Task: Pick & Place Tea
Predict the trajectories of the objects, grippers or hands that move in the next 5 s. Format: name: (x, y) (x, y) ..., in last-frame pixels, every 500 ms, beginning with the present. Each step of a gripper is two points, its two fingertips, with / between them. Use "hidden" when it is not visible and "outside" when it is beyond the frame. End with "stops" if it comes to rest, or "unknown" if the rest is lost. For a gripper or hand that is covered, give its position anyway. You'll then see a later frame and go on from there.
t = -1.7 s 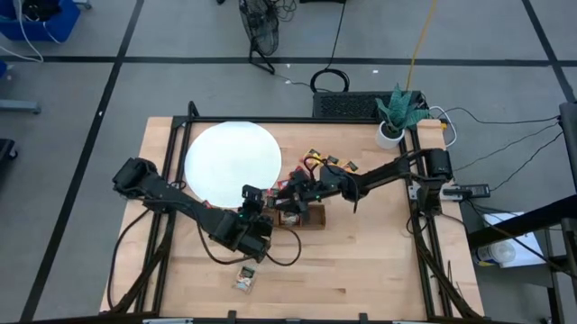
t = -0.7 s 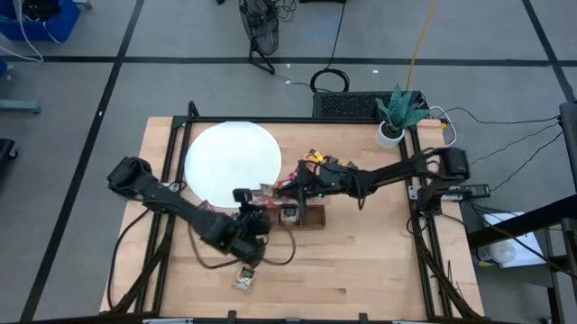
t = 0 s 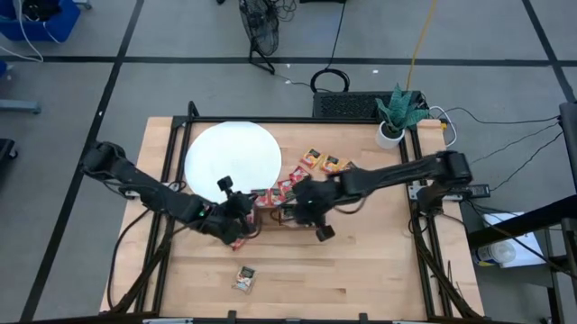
robot's left gripper: (258, 193)/(259, 195) (259, 195)/(260, 197) (259, 195)/(260, 197) (259, 195)/(260, 197) (259, 196)/(260, 197) (259, 195)/(260, 197) (259, 194)/(260, 196) (259, 193)/(260, 195) (261, 203)/(261, 205) (257, 237)/(257, 242) (240, 259)/(235, 270)
robot's right gripper: (297, 224)/(297, 224) (294, 220)/(294, 220) (290, 218)/(290, 218) (277, 218)/(275, 214) (277, 227)/(277, 225) (281, 219)/(281, 219) (287, 219)/(287, 219) (286, 215)/(286, 215) (281, 220)/(281, 220) (280, 221)/(279, 215) (279, 230)/(278, 217)

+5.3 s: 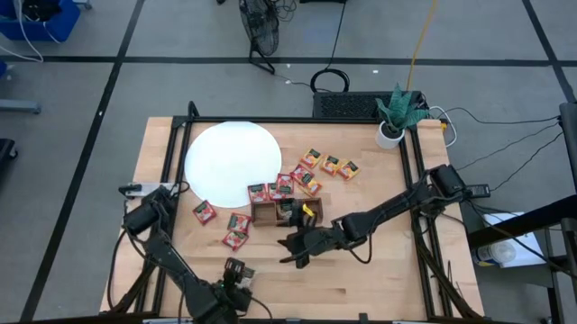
pale green tea packet: (244, 279) (244, 279) (246, 279) (251, 268) (258, 251) (265, 235) (267, 231) (265, 233) (262, 222) (266, 213) (266, 204)
robot's left gripper: (238, 275)/(234, 286) (240, 279)/(236, 289) (239, 282)/(239, 283) (252, 256)/(252, 256) (262, 234)/(261, 234) (261, 227)/(261, 227) (265, 228)/(265, 228) (259, 240)/(259, 241) (256, 227)/(256, 227) (260, 216)/(259, 216) (261, 206)/(261, 206)
robot's right gripper: (276, 240)/(276, 226) (276, 240)/(276, 226) (276, 240)/(277, 226) (273, 240)/(275, 228) (274, 234)/(274, 224) (275, 236)/(274, 226) (274, 225)/(274, 225) (284, 209)/(284, 209) (281, 203)/(281, 202) (272, 206)/(273, 197) (273, 207)/(274, 200)

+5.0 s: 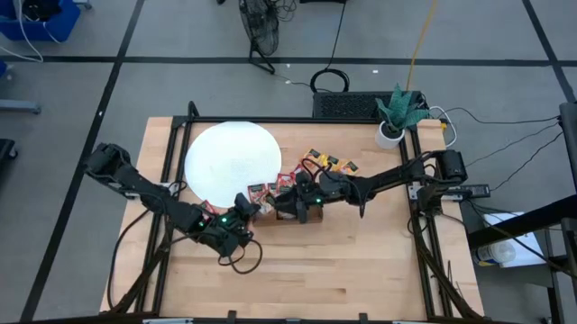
wooden tea box: (287, 212) (287, 212) (287, 212) (287, 212) (287, 212) (287, 212) (288, 212) (288, 221) (294, 223) (299, 224) (301, 224)
pale green tea packet: (266, 203) (269, 206) (269, 212) (269, 207) (279, 208) (285, 211) (286, 211) (290, 220) (295, 220) (300, 221) (302, 221)
robot's left gripper: (261, 206)/(261, 206) (263, 208)/(263, 208) (266, 207)/(266, 210) (269, 220)/(268, 225) (264, 245)/(263, 251) (268, 229)/(267, 234) stops
robot's right gripper: (273, 207)/(274, 200) (273, 199)/(274, 199) (273, 206)/(273, 206) (274, 201)/(274, 201) (284, 203)/(284, 203) (287, 208)/(287, 208) (288, 214)/(288, 214) (294, 226)/(294, 226) (303, 227)/(303, 227) stops

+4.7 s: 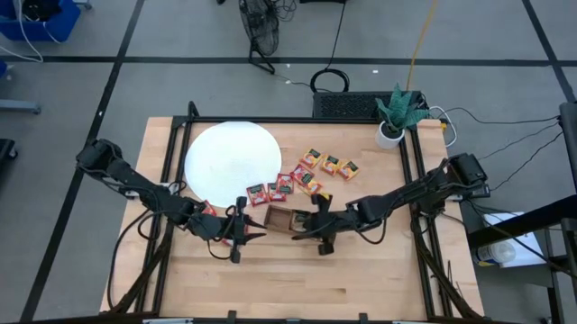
robot's left gripper: (268, 228)/(268, 234) (268, 228)/(268, 234) (268, 228)/(268, 234) (265, 224)/(264, 230) (257, 225)/(256, 231) stops
robot's right gripper: (301, 226)/(301, 226) (300, 229)/(300, 229) (297, 229)/(296, 221) (274, 208)/(275, 201) (268, 197)/(269, 191) (267, 211)/(267, 205) (272, 220)/(272, 214) (330, 182)/(333, 175) (341, 179)/(348, 169) (348, 182)/(350, 179) (331, 189)/(332, 189)

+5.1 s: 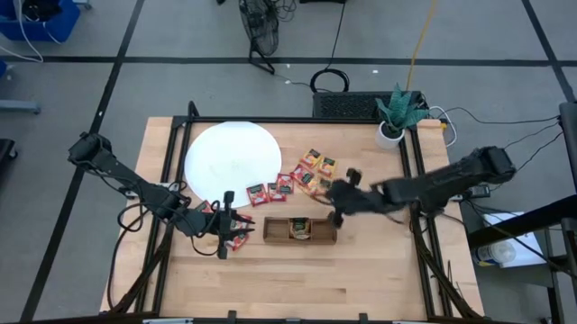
yellow tea packet: (325, 186) (317, 213) (309, 195) (300, 187) (301, 185) (301, 183) (302, 183) (302, 183) (302, 183) (301, 184) (301, 191)
robot's left gripper: (257, 224)/(256, 229) (260, 223)/(259, 229) (265, 211)/(265, 217) (283, 176)/(285, 183) (284, 173)/(287, 183) (291, 176)/(293, 186) (299, 181)/(301, 188) (300, 185)/(300, 185) (299, 181)/(300, 187) (298, 183)/(299, 186) (299, 181)/(299, 181)
robot's right gripper: (323, 195)/(323, 195) (318, 221)/(318, 220) (309, 202)/(309, 202) (298, 193)/(298, 193) (303, 190)/(303, 189) (301, 188)/(301, 188) (301, 188)/(301, 188) (301, 189)/(301, 188) (301, 188)/(301, 188) (300, 189)/(300, 189) (313, 199)/(315, 197)

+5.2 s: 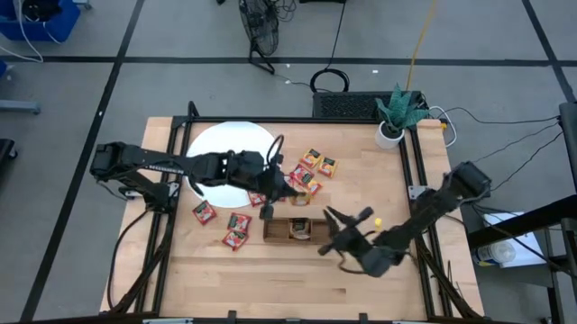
yellow tea packet: (300, 197) (316, 229) (321, 223) stops
robot's left gripper: (299, 195)/(299, 195) (318, 224)/(318, 224) (321, 218)/(321, 218) (319, 219)/(319, 219) (320, 217)/(319, 221) (321, 207)/(320, 214) (298, 246)/(296, 252) (302, 230)/(302, 236) (299, 235)/(298, 241) (299, 232)/(298, 236) (296, 230)/(296, 231)
robot's right gripper: (325, 207)/(327, 205) (346, 198)/(347, 197) (344, 200)/(344, 200) (343, 198)/(343, 198) (341, 200)/(341, 200) stops

